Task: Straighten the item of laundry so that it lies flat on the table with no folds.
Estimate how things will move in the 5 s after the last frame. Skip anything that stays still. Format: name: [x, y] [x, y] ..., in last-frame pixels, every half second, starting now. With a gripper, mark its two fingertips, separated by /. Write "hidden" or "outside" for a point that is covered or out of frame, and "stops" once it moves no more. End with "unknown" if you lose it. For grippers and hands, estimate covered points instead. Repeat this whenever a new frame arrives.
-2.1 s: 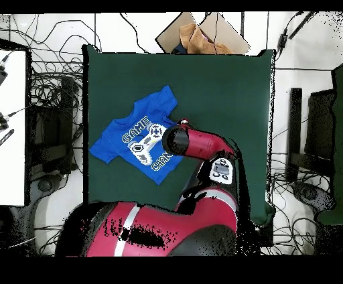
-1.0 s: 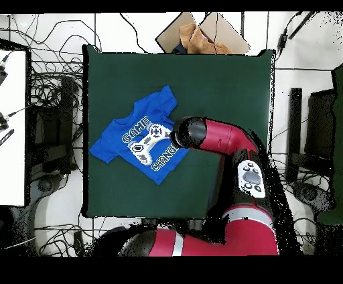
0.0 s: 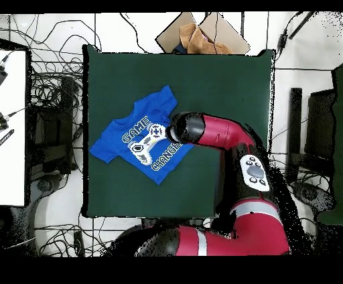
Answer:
gripper: [184, 128]/[184, 128] [186, 128]/[186, 128] [188, 123]/[188, 123] [187, 115]/[187, 115] [186, 114]/[186, 114] [187, 116]/[187, 116] [187, 118]/[187, 118] [190, 120]/[190, 120] [193, 119]/[193, 119] [187, 120]/[187, 120] [176, 123]/[176, 123]

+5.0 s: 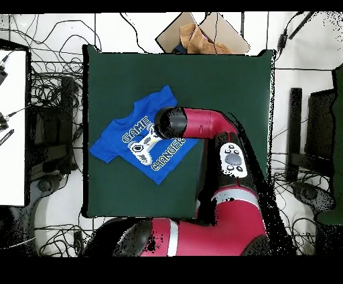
gripper: [176, 123]/[176, 123] [172, 129]/[172, 129] [170, 133]/[170, 133] [168, 132]/[168, 132] [171, 130]/[171, 130] [169, 132]/[169, 132] [170, 135]/[170, 135] [175, 132]/[175, 132] [181, 131]/[181, 131] [180, 138]/[180, 138] [180, 138]/[180, 138]

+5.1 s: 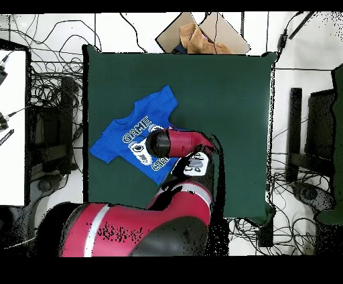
blue printed T-shirt: [146, 135] [148, 137] [151, 138] [154, 137] [155, 137] [162, 138] stops
gripper: [181, 139]/[181, 139] [186, 144]/[186, 144] [197, 148]/[197, 148] [201, 148]/[201, 148] [205, 149]/[205, 149] [214, 152]/[214, 152] [223, 159]/[223, 159] [234, 163]/[234, 163] [230, 182]/[230, 182] [210, 177]/[210, 177] [209, 175]/[209, 175]

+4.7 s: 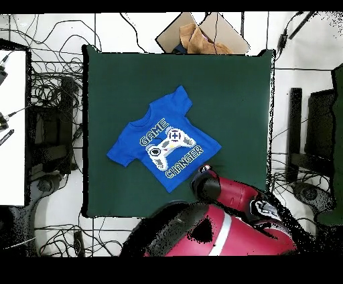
gripper: [209, 175]/[209, 175] [209, 175]/[209, 175] [194, 167]/[194, 167] [181, 161]/[181, 161] [176, 163]/[176, 163] [168, 169]/[168, 169] stops

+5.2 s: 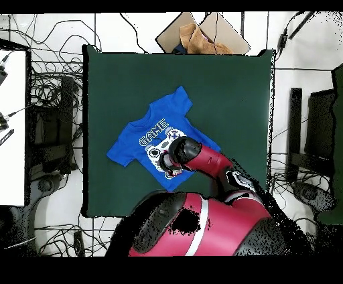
blue printed T-shirt: [163, 139] [161, 148] [159, 160] stops
gripper: [167, 170]/[167, 170] [163, 180]/[163, 180] [150, 217]/[150, 217] [157, 225]/[157, 225] [163, 221]/[163, 221] [164, 216]/[164, 216] [162, 207]/[162, 207] [173, 182]/[173, 182] [177, 174]/[177, 174] stops

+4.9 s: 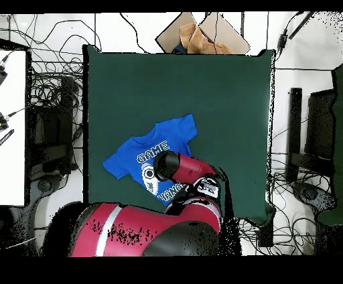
blue printed T-shirt: [160, 160] [165, 158] stops
gripper: [178, 174]/[178, 174] [186, 168]/[186, 168] [193, 163]/[193, 163] [193, 163]/[193, 163] [193, 163]/[193, 163] [193, 163]/[193, 163] [195, 160]/[195, 160] [195, 159]/[195, 159] [193, 162]/[193, 162] [193, 164]/[193, 164] [195, 167]/[195, 167]

